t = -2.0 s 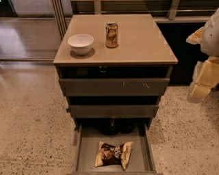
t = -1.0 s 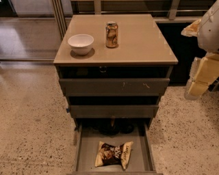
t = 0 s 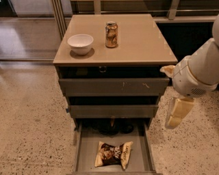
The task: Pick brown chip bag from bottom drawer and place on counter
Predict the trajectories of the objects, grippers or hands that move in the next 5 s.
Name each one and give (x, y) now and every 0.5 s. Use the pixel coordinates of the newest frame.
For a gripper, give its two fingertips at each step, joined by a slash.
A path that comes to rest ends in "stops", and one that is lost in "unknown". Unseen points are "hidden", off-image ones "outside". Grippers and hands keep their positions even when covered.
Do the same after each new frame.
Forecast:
robot gripper: (161, 70)/(169, 127) (157, 83)/(165, 137) (152, 97)/(160, 147) (148, 104)/(157, 153) (144, 111)/(154, 159) (143, 111)/(152, 159) (138, 112)/(147, 159) (132, 117)/(140, 159) (129, 122)/(135, 160) (127, 126)/(132, 163) (126, 129)/(131, 166)

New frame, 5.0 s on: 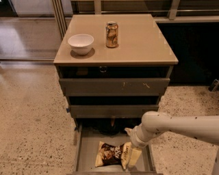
robot gripper: (126, 129)/(131, 166) (121, 131)/(127, 167) (117, 133)/(124, 165) (117, 135)/(123, 165) (116, 136)/(122, 165) (115, 138)/(121, 166) (115, 139)/(120, 167) (114, 141)/(119, 168) (114, 142)/(118, 169) (114, 144)/(118, 169) (114, 147)/(116, 165)

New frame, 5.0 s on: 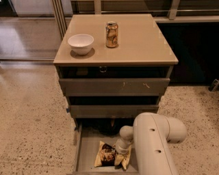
brown chip bag: (114, 156) (113, 156) (113, 157) (114, 157) (114, 158) (115, 157) (115, 156) (117, 151) (119, 145) (120, 139) (122, 133)
robot gripper: (114, 147)/(116, 165) (115, 151)/(116, 163) (115, 152)/(115, 163) (115, 153)/(116, 162) (115, 154)/(116, 162) (115, 153)/(116, 162) (115, 153)/(117, 162) (117, 150)/(118, 158) (118, 144)/(120, 152) (120, 138)/(121, 146) (122, 132)/(123, 139)

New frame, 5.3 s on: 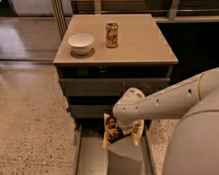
brown chip bag: (123, 129) (123, 120) (125, 109) (126, 105) (129, 94) (134, 83) (137, 73) (136, 64) (136, 56) (136, 48) (137, 41)
robot gripper: (123, 128)/(125, 135) (123, 118)/(125, 125) (124, 107)/(126, 114) (126, 103)/(128, 109) (130, 92)/(132, 98) (135, 80)/(138, 87) (138, 69)/(141, 76) (138, 61)/(141, 68) (138, 53)/(141, 60) (138, 45)/(142, 52) (139, 38)/(144, 44)

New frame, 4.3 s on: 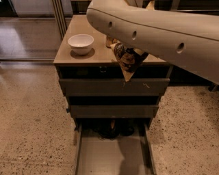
brown chip bag: (136, 50) (137, 43) (138, 40) (140, 38) (141, 32) (140, 27) (137, 28) (135, 31) stops
gold soda can: (112, 35) (112, 35) (112, 35) (112, 35) (112, 35) (112, 35) (110, 35) (108, 35) stops
robot gripper: (138, 47)/(141, 54) (139, 40)/(143, 46) (140, 37)/(145, 43) (142, 35)/(147, 40) (143, 29)/(148, 35) (141, 24)/(147, 30) (138, 25)/(144, 31) (136, 28)/(142, 33) (136, 29)/(141, 34) (135, 28)/(142, 34) (133, 26)/(144, 35)

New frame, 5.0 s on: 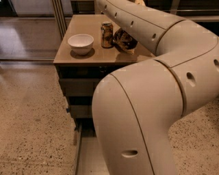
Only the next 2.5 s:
robot gripper: (133, 26)/(144, 35) (126, 21)/(148, 37) (119, 16)/(151, 40) (122, 10)/(155, 35) (125, 5)/(159, 30) (127, 1)/(162, 27)

